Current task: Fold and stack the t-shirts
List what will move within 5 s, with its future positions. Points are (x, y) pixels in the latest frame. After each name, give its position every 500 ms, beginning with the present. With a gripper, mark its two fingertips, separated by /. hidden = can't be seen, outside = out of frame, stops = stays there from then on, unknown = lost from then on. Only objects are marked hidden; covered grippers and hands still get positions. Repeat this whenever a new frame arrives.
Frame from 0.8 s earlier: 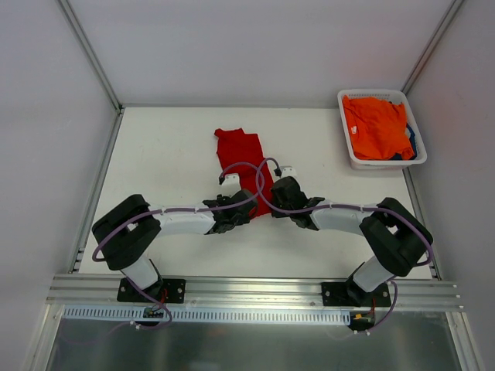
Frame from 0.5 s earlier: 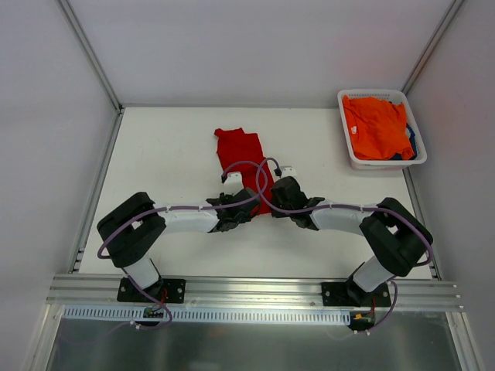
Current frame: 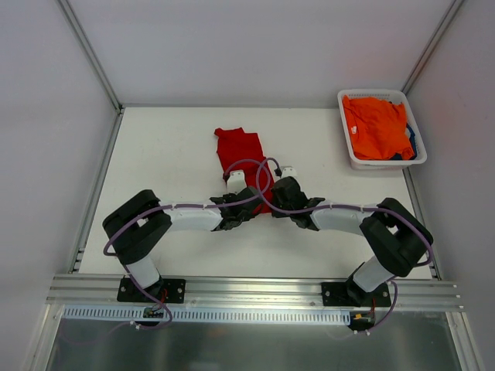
red t-shirt: (247, 172) (247, 174) (248, 175) (248, 170) (250, 170) (249, 164) (248, 159) (246, 154) stops
robot's left gripper: (245, 211)/(246, 211) (239, 214)/(240, 214) (233, 203)/(234, 203) (229, 180)/(230, 180) (229, 162)/(230, 161) (231, 145)/(232, 145) (230, 137)/(231, 137) (221, 134)/(229, 133) (204, 139)/(226, 136) (206, 125)/(231, 121) (220, 150)/(242, 147)
robot's right gripper: (272, 207)/(272, 207) (272, 204)/(273, 204) (272, 196)/(273, 196) (267, 176)/(268, 176) (270, 162)/(271, 162) (271, 146)/(272, 146) (269, 142)/(270, 142) (271, 140)/(279, 140) (279, 154)/(288, 153) (283, 161)/(292, 161) (280, 161)/(289, 161)

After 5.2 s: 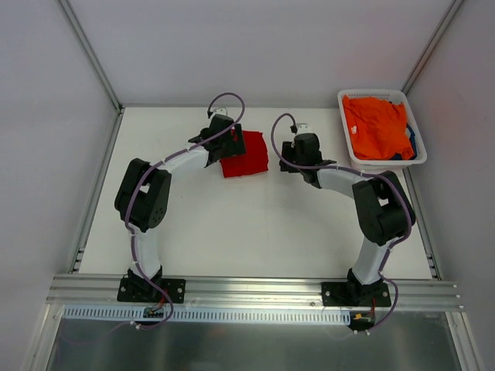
red t-shirt: (244, 155) (245, 154) (242, 153) (218, 147) (191, 140) (172, 135) (161, 129) (146, 128) (143, 127) (147, 128) (149, 128)
robot's left gripper: (220, 152)/(242, 148) (221, 163)/(240, 157) (233, 159)/(234, 159) (203, 150)/(204, 150) (180, 142)/(181, 141) (158, 139)/(159, 139) (147, 128)/(148, 128) (132, 131)/(133, 131) (131, 127)/(132, 127) (121, 124)/(145, 127) (127, 111)/(152, 115)
robot's right gripper: (280, 163)/(289, 162) (281, 161)/(289, 160) (281, 156)/(290, 156) (283, 159)/(292, 159) (287, 156)/(296, 157) (289, 155)/(297, 156) (288, 156)/(296, 157) (287, 155)/(295, 157) (285, 157)/(292, 158) stops

